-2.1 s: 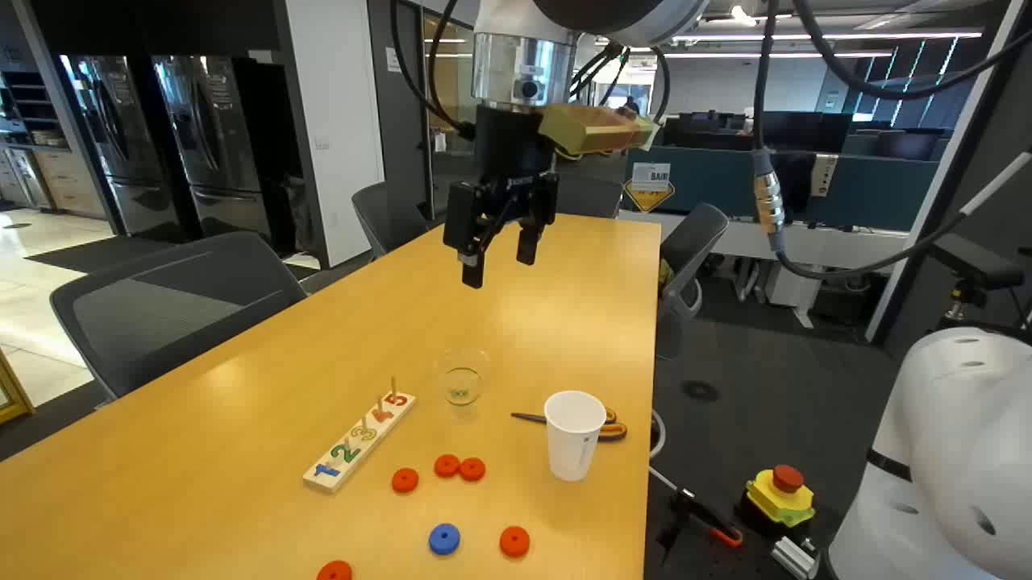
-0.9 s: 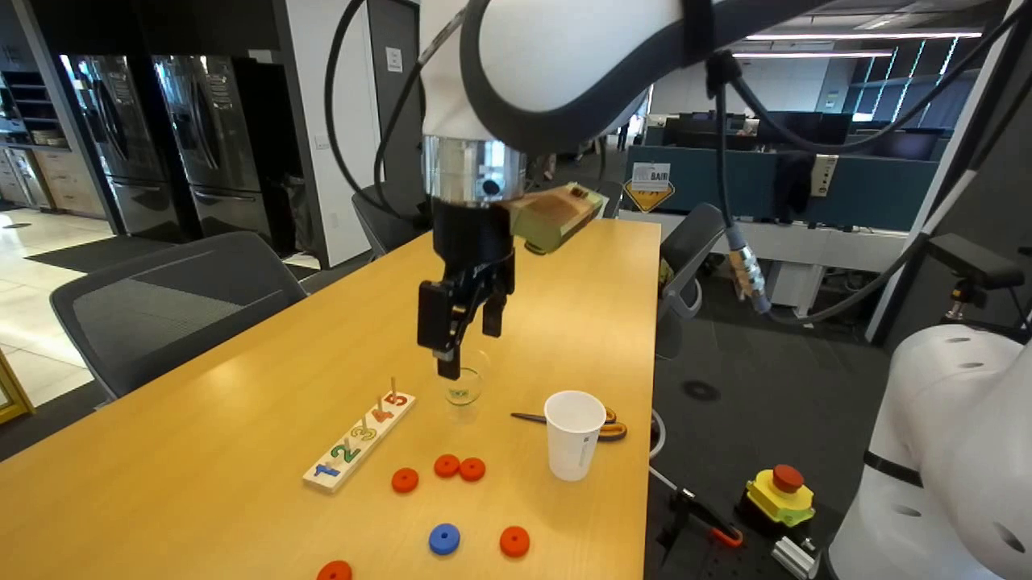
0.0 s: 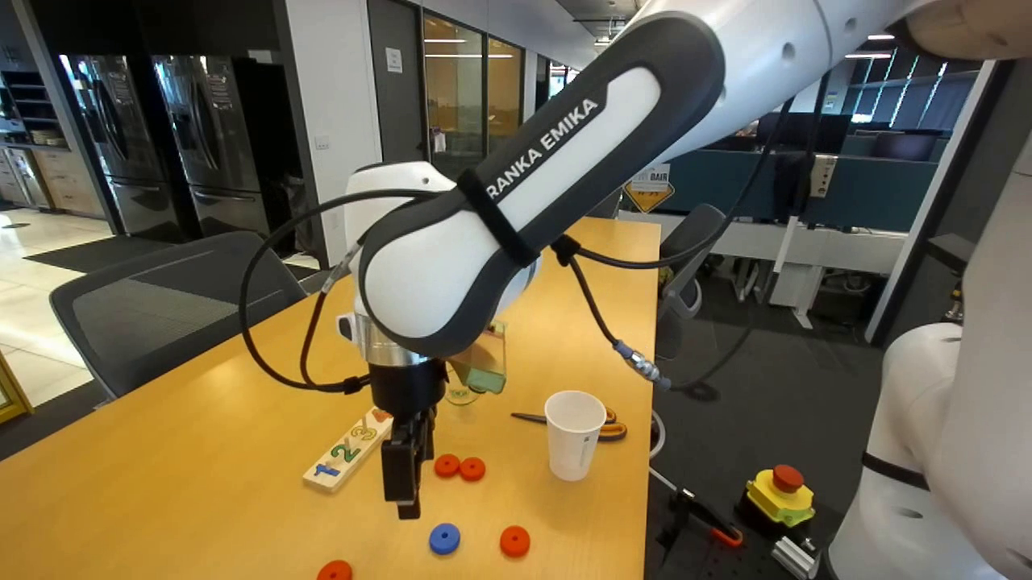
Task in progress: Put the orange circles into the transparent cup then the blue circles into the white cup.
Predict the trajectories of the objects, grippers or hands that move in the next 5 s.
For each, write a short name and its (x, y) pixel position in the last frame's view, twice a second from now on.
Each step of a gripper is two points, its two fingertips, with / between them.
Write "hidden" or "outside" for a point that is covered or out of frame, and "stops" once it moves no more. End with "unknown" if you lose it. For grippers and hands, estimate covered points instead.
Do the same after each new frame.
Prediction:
orange ring: (335, 575) (335, 575) (335, 575) (335, 575) (335, 575) (336, 575) (337, 574) (341, 556) (356, 508) (378, 417) (411, 357)
gripper: (425, 457)/(413, 511) (396, 492)/(383, 553) (377, 526)/outside (358, 548)/outside (343, 545)/outside (337, 536)/outside (337, 536)/outside (333, 545)/(325, 577) (346, 501)/(339, 528) (376, 404)/(366, 424) (411, 341)/(400, 357)

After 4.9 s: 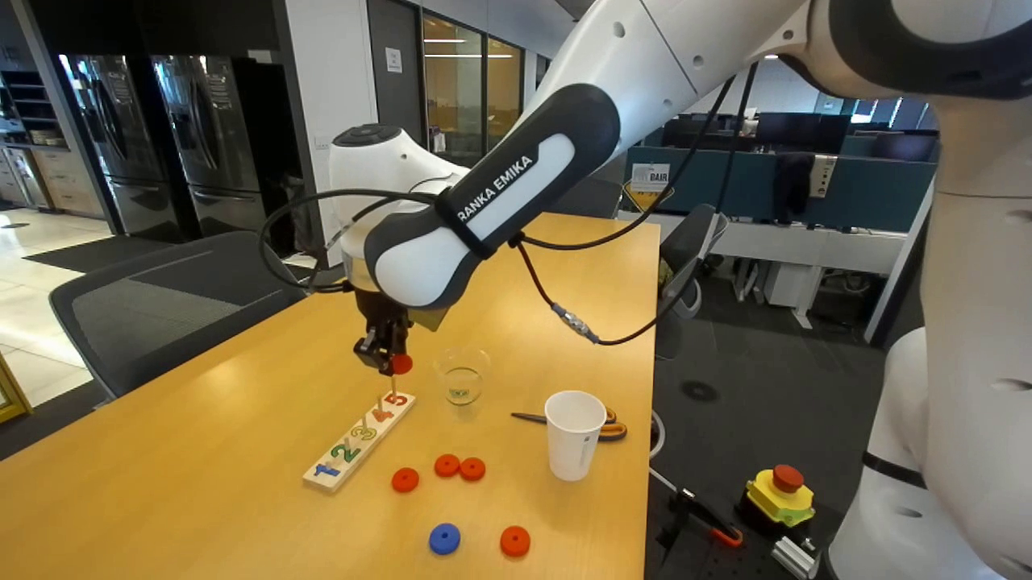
orange ring: (400, 364) (438, 339) (450, 345) (457, 352) (461, 406) stops
gripper: (399, 353)/(388, 370) (437, 331)/(426, 345) (449, 338)/(438, 352) (456, 342)/(444, 355) (462, 332)/(439, 359) (433, 344)/(413, 378) (401, 398)/(390, 440) (406, 436)/(398, 478) (406, 457)/(397, 501) stops

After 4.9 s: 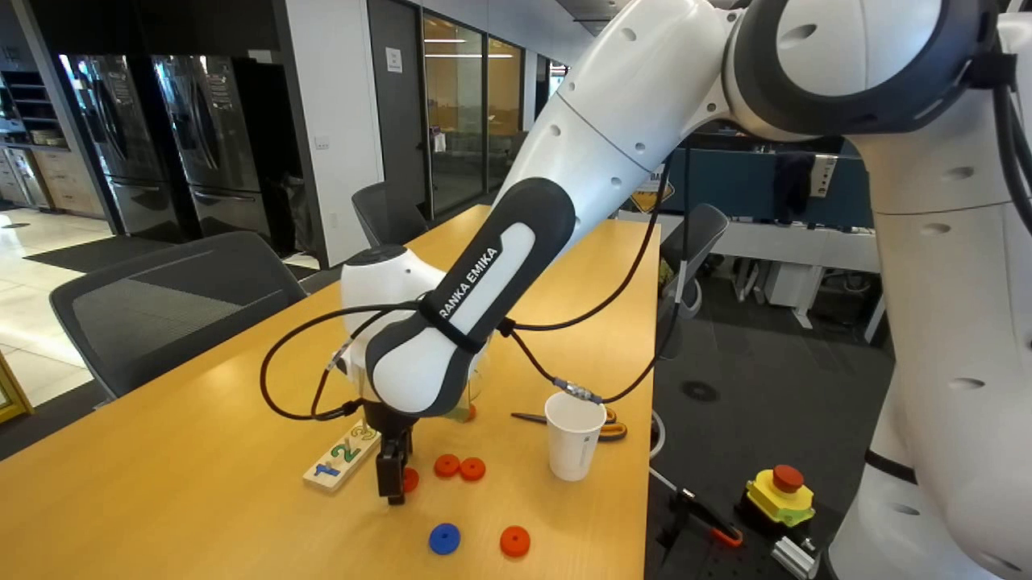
orange ring: (405, 480) (405, 479) (408, 464) (403, 401) (429, 358) (451, 347) (461, 363) (460, 403) stops
gripper: (405, 453)/(398, 499) (403, 459)/(397, 492) (405, 454)/(399, 474) (399, 391)/(390, 409) (429, 348)/(421, 363) (450, 340)/(441, 354) (462, 343)/(450, 361) (464, 341)/(446, 369) (463, 349)/(451, 382) (466, 371)/(462, 408) (489, 421)/(484, 462)

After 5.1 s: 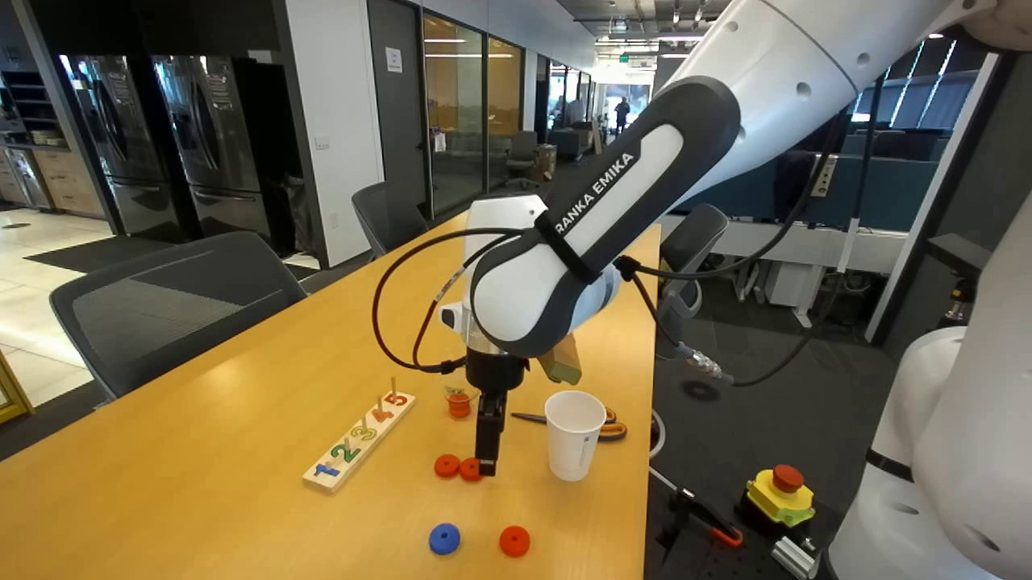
orange ring: (472, 469) (472, 469) (472, 469) (472, 469) (472, 469) (472, 468) (474, 464) (482, 434) (475, 384) (470, 388) (464, 392)
gripper: (493, 429)/(488, 470) (490, 453)/(483, 500) (479, 455)/(468, 501) (475, 450)/(464, 495) (477, 447)/(465, 491) (474, 454)/(466, 487) (472, 457)/(467, 477) (482, 431)/(480, 448) (469, 372)/(465, 387) (464, 354)/(458, 367) (461, 353)/(454, 365)

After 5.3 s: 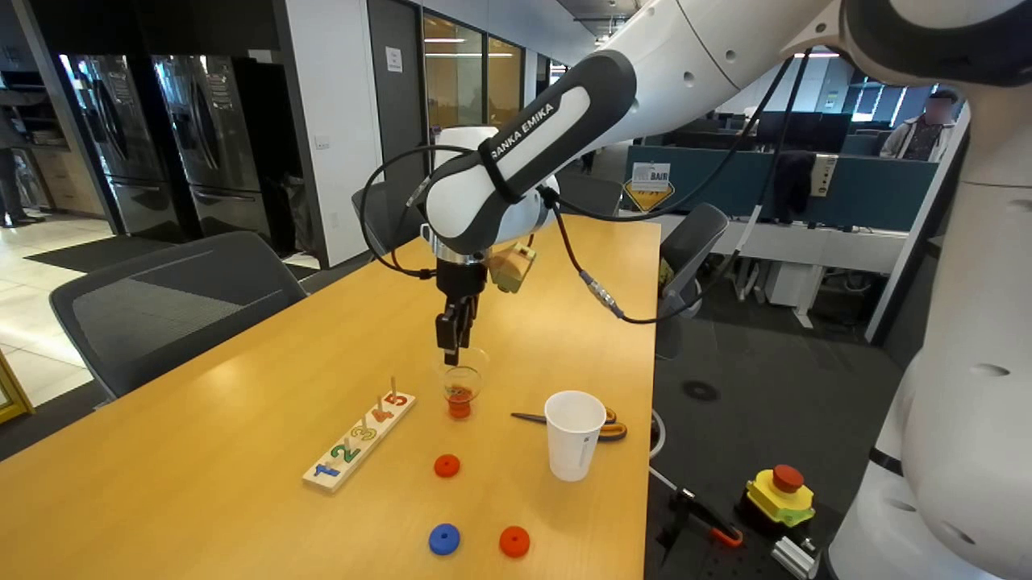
blue ring: (445, 538) (445, 538) (445, 538) (445, 538) (445, 538) (445, 538) (445, 538) (445, 538) (445, 538) (443, 507) (447, 444)
gripper: (463, 347)/(453, 363) (462, 337)/(445, 364) (438, 365)/(425, 401) (441, 448)/(439, 499) (460, 484)/(460, 539) (455, 502)/(455, 561) (443, 512)/(442, 573) (442, 517)/(439, 578) (438, 524)/(436, 559) (436, 508)/(434, 535) (440, 432)/(434, 456)

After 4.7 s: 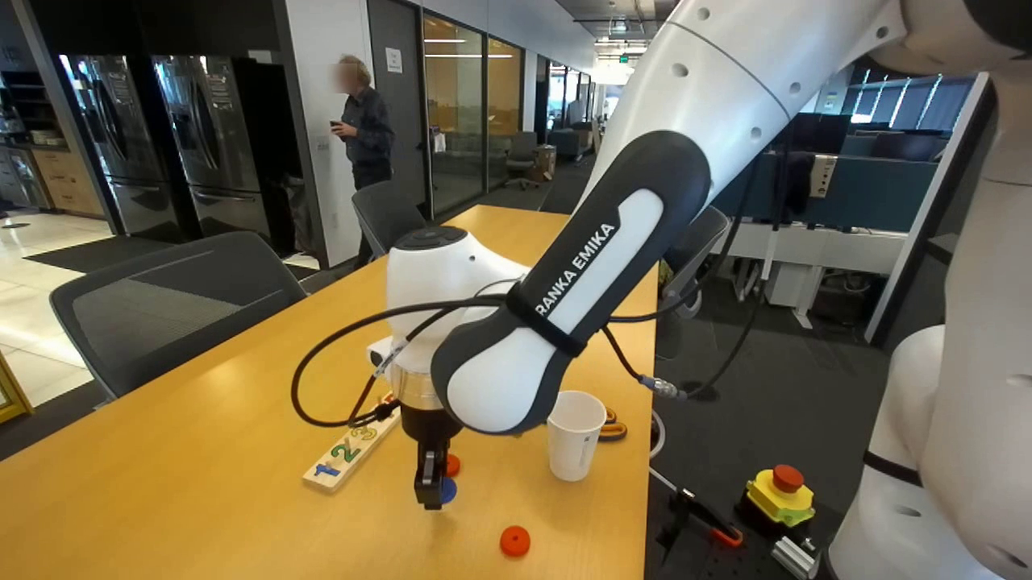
blue ring: (442, 490) (454, 406) (496, 365) (528, 363) (556, 373) (570, 384) (572, 395) (569, 403) hidden hidden hidden
gripper: (436, 479)/(433, 504) (453, 392)/(444, 413) (497, 353)/(485, 371) (528, 353)/(514, 370) (557, 363)/(542, 380) (573, 372)/(559, 389) (573, 383)/(559, 401) (572, 382)/(550, 410) (549, 369)/(523, 412) (516, 429)/(496, 479) (530, 467)/(504, 519)

